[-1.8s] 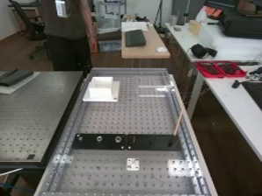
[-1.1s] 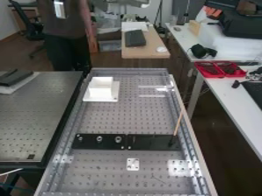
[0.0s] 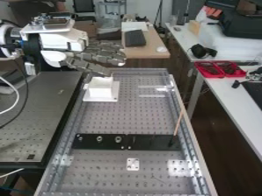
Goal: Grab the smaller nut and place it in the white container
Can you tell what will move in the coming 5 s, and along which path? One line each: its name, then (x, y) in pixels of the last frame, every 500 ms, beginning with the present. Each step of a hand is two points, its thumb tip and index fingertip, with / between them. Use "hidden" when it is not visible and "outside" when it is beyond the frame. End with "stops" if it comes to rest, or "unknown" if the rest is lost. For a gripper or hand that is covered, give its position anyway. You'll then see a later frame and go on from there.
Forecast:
five-fingered robot hand: (86, 82)/(120, 52) (74, 107)/(99, 83) (74, 115)/(95, 97) (75, 123)/(91, 111) (75, 131)/(86, 124) (75, 137)/(84, 131) (76, 140)/(83, 135) (77, 141)/(83, 136) stops
human hand, in black glove on the left: outside (55, 18)/(62, 14) (54, 24)/(61, 21) (53, 31)/(60, 27) (52, 37)/(59, 34) (53, 40)/(60, 38) (53, 42)/(60, 40) stops
human hand, bare on the right: outside (68, 47)/(70, 52) (69, 49)/(71, 53) (70, 50)/(72, 55) stops

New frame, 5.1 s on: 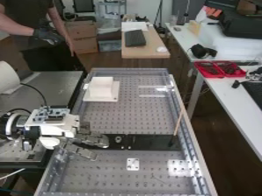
small metal nut: hidden hidden hidden hidden hidden hidden hidden (85, 101) (92, 87) (96, 82) (97, 82)
five-fingered robot hand: (78, 141)/(83, 138) (78, 141)/(82, 138) (78, 141)/(82, 138) (78, 140)/(83, 137) (79, 139)/(83, 136) (79, 127)/(84, 124) (80, 115)/(84, 112) (83, 101)/(87, 99) (91, 87)/(95, 85) (94, 81)/(98, 80) (95, 82)/(99, 80)
human hand, in black glove on the left: (54, 44)/(61, 42) (54, 44)/(61, 42) (54, 44)/(61, 42) (54, 44)/(61, 41) (54, 43)/(61, 40) (57, 33)/(64, 31) (61, 23)/(68, 21) (64, 18)/(72, 16) (69, 20)/(76, 17) (72, 21)/(79, 18) (74, 21)/(81, 19)
human hand, bare on the right: (71, 51)/(73, 57) (71, 51)/(73, 57) (71, 51)/(73, 57) (70, 51)/(72, 57) (70, 51)/(72, 57) (69, 51)/(71, 56) (68, 50)/(70, 55) (69, 49)/(71, 54) (71, 47)/(74, 52) stops

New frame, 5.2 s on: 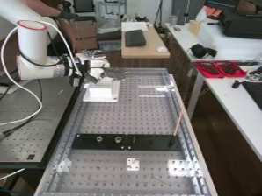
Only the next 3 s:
five-fingered robot hand: (96, 82)/(100, 80) (97, 83)/(109, 80) (106, 50)/(124, 46) (106, 22)/(137, 14) (109, 18)/(145, 9) (112, 21)/(151, 10) (112, 22)/(151, 11)
human hand, in black glove on the left: (75, 21)/(82, 19) (68, 13)/(77, 11) outside outside outside outside outside
human hand, bare on the right: (73, 48)/(76, 53) (76, 49)/(79, 54) outside (124, 39)/(134, 38) (124, 40)/(135, 38) (111, 43)/(119, 44) (92, 48)/(95, 53)

